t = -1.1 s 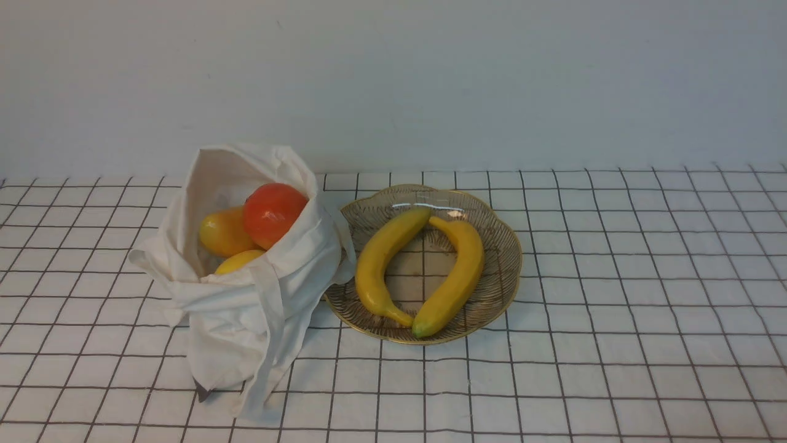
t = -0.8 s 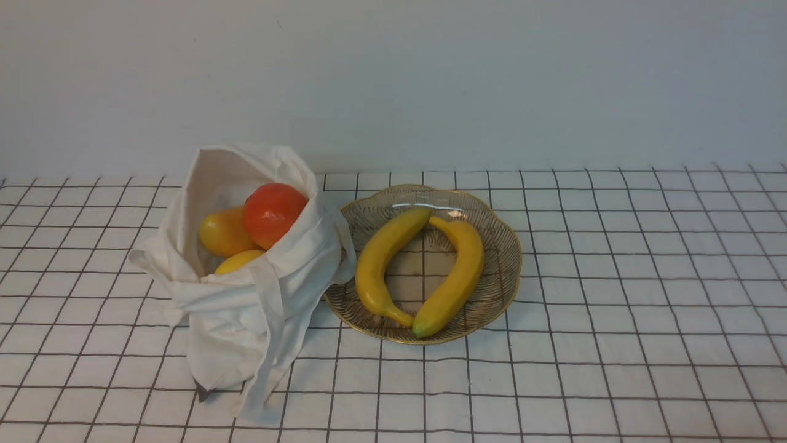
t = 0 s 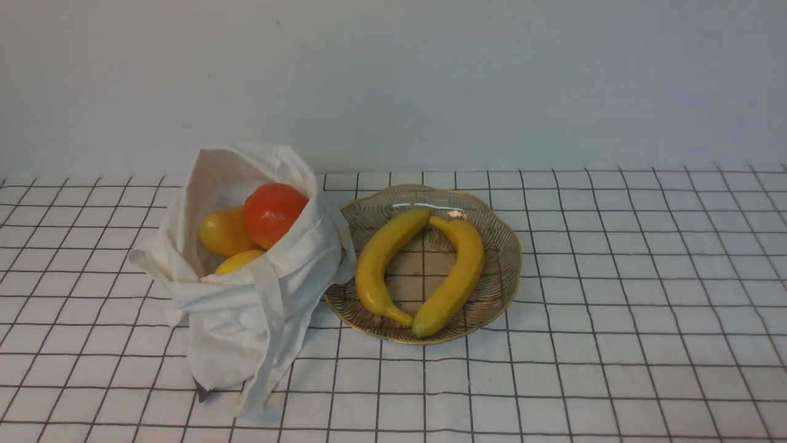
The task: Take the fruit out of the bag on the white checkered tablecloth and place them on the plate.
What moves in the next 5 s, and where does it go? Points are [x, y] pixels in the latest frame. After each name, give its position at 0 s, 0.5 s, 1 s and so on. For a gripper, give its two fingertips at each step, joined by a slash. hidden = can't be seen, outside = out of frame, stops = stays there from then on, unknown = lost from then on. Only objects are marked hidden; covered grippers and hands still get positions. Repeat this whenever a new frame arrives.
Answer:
red pomegranate: [275, 215] [275, 215] [275, 215] [275, 215] [275, 215] [275, 216] [275, 218] [272, 218] [240, 180] [325, 187] [423, 236]
robot's left gripper: outside outside outside [81, 401]/[81, 401] [153, 359]/[153, 359] [209, 223]/[220, 223] [234, 201]/[289, 194] [257, 224]/[303, 216] [178, 153]/[234, 157] [321, 170]/[377, 175] [398, 220]/[456, 229]

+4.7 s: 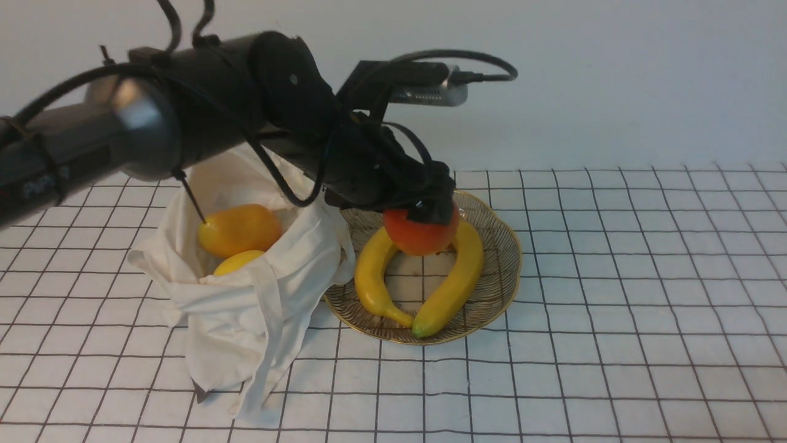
red pomegranate: [422, 223] [424, 248] stops
robot's left gripper: [393, 206]/[446, 215] [400, 220]/[458, 229] [372, 174]/[381, 177] [185, 228]/[185, 228] [146, 405]/[146, 405] [129, 423]/[129, 423] [89, 408]/[89, 408] [59, 427]/[59, 427] outside outside outside

